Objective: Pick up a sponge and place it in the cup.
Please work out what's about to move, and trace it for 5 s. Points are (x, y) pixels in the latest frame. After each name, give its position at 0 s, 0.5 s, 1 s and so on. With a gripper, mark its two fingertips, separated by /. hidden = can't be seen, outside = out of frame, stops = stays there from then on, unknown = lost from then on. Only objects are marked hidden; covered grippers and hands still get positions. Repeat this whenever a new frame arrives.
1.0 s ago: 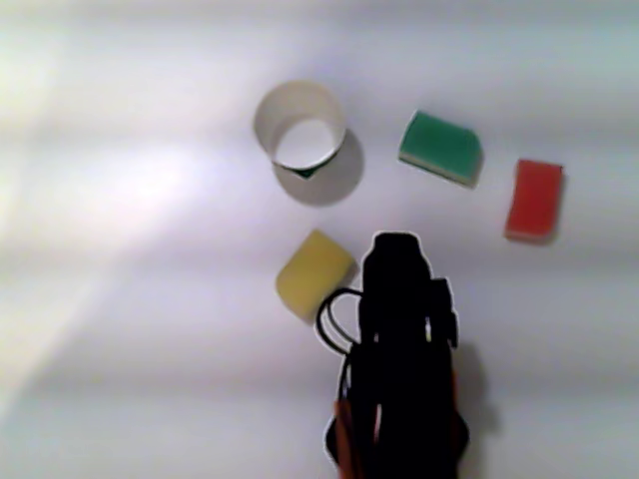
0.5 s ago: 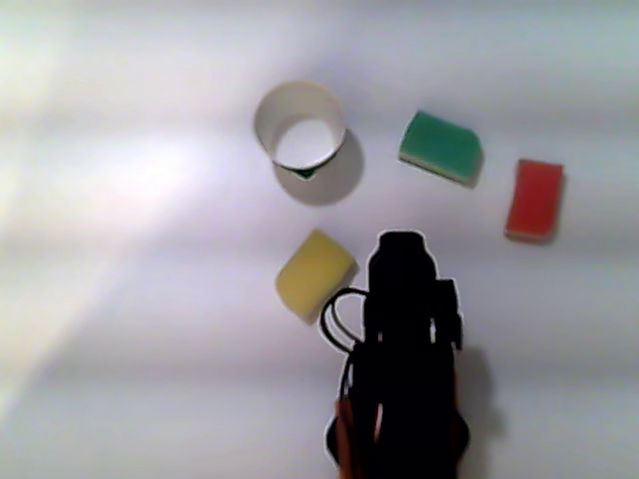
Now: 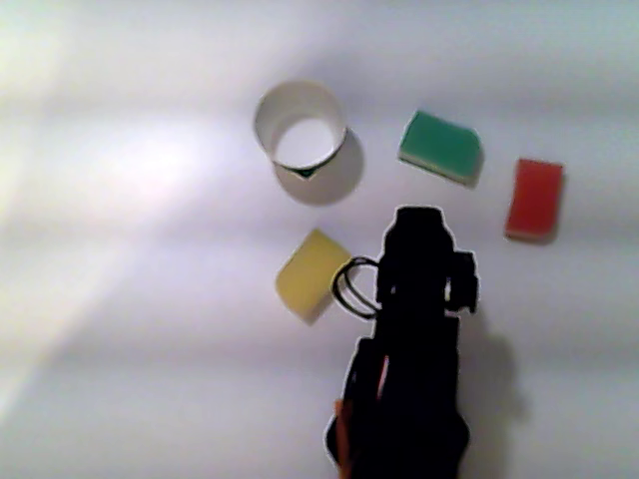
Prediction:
red sponge: (534, 201) (534, 201) (534, 201) (534, 201) (534, 201) hidden hidden hidden hidden hidden (410, 151)
black robot gripper: (418, 234)/(417, 242) (474, 203)/(471, 214) (489, 192)/(482, 214) (504, 182)/(493, 214) (525, 170)/(507, 215) (543, 172)/(521, 220) (532, 181)/(513, 226) (530, 195)/(520, 221) (507, 189)/(501, 207) (470, 170)/(466, 187) (408, 147)/(409, 163)

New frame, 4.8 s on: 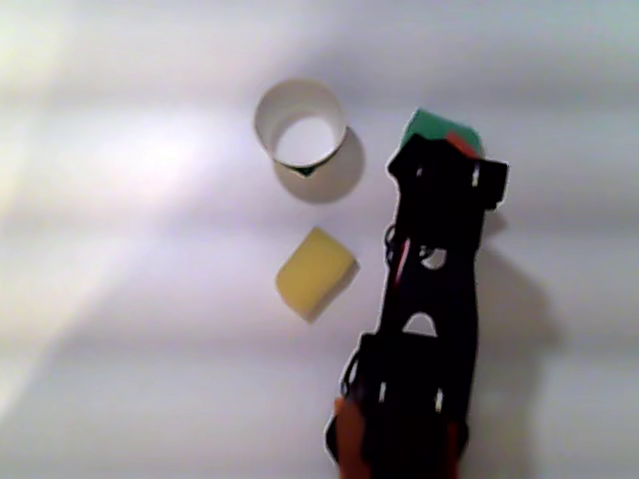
red sponge: (446, 163) (356, 135) (293, 103) (297, 94) hidden hidden (309, 134) stops
black robot gripper: (447, 159)/(445, 175) (349, 129)/(354, 145) (285, 101)/(291, 117) (283, 92)/(289, 108) (281, 78)/(290, 106) (291, 65)/(303, 105) (358, 83)/(365, 116) (409, 126)/(409, 149) (416, 158)/(415, 180) (413, 198)/(413, 215) (410, 238)/(410, 250)

